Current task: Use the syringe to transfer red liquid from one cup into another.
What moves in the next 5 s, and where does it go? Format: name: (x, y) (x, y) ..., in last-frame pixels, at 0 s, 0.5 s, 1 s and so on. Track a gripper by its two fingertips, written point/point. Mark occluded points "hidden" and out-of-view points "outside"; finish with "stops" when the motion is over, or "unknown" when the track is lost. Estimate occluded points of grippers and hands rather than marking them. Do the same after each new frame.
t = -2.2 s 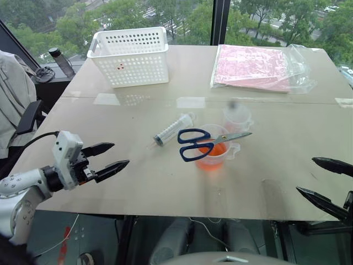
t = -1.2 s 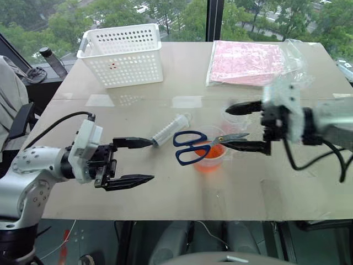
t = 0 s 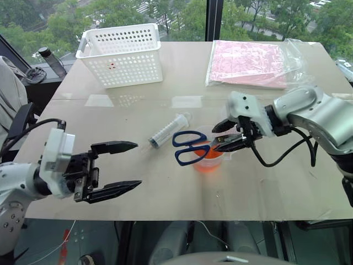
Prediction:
blue-handled scissors: (206, 146) (200, 139) (214, 131) (252, 120) (291, 143) (289, 147) stops
clear plastic syringe: (172, 130) (172, 130) (172, 130) (172, 130) (172, 130) (172, 130) (172, 130) (172, 130) (169, 127) (180, 83) (202, 81)
left gripper: (138, 145)/(142, 181) (140, 144)/(145, 180) (143, 144)/(149, 179) (149, 137)/(154, 172) (165, 125)/(169, 160) (167, 119)/(172, 150) (164, 115)/(174, 136) (161, 110)/(176, 122) (175, 114)/(184, 125) (189, 70)/(194, 76) (209, 66)/(215, 74)
right gripper: (212, 131)/(213, 150) (209, 136)/(210, 142) (223, 130)/(223, 136) (259, 123)/(258, 128) (296, 146)/(291, 150) (306, 150)/(283, 161) (297, 138)/(277, 162) (288, 126)/(271, 163) (291, 133)/(270, 167) (294, 133)/(272, 166) (296, 128)/(274, 163)

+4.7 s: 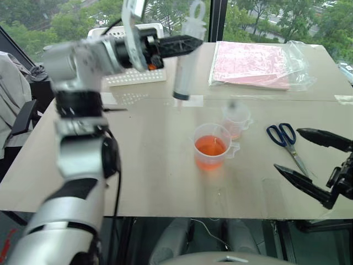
clear plastic syringe: (188, 55) (211, 99) (224, 125) (217, 132) (216, 134) (214, 134) (213, 132) (215, 131) (219, 129) (221, 115) (223, 96)
left gripper: (198, 39)/(203, 42) (216, 84)/(223, 96) (230, 110)/(236, 128) (222, 119)/(228, 135) (221, 121)/(226, 137) (220, 121)/(225, 137) (218, 121)/(224, 136) (219, 122)/(224, 138) (223, 120)/(228, 136) (225, 105)/(231, 121) (228, 89)/(235, 102)
right gripper: (296, 130)/(274, 164) (295, 127)/(275, 163) (292, 142)/(275, 175) (258, 116)/(241, 147) (233, 102)/(217, 123) (223, 112)/(217, 119) (220, 111)/(216, 116) (221, 108)/(218, 114) (239, 107)/(232, 119) (284, 138)/(272, 153) (312, 150)/(287, 171)

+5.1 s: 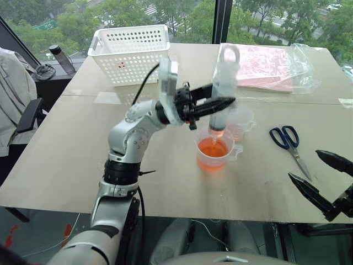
clear plastic syringe: (223, 92) (246, 55) (248, 70) (249, 86) (249, 84) (249, 85) (244, 91) (242, 101) (247, 88) (255, 69) (255, 74)
left gripper: (228, 86)/(236, 99) (250, 43)/(261, 54) (252, 60)/(261, 71) (253, 77)/(261, 89) (253, 75)/(261, 87) (253, 76)/(261, 88) (250, 80)/(257, 92) (248, 88)/(255, 99) (252, 74)/(261, 84) (258, 55)/(270, 64) (259, 60)/(271, 70)
right gripper: (316, 150)/(288, 173) (309, 135)/(280, 156) (292, 92)/(262, 109) (275, 50)/(244, 62) (286, 49)/(253, 60) (273, 51)/(259, 57) (258, 58)/(250, 63) (254, 74)/(248, 77) (258, 88)/(240, 100) (262, 94)/(240, 110) (258, 77)/(236, 91)

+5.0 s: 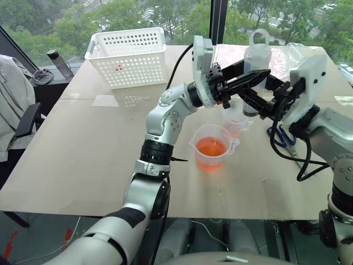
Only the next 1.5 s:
clear plastic syringe: (255, 75) (269, 87) (284, 126) (281, 155)
left gripper: (259, 61)/(271, 71) (232, 66)/(248, 89) (188, 106)/(200, 131) (170, 138)/(179, 165)
right gripper: (258, 76)/(236, 89) (270, 90)/(248, 94) (284, 122)/(265, 129) (280, 146)/(265, 155)

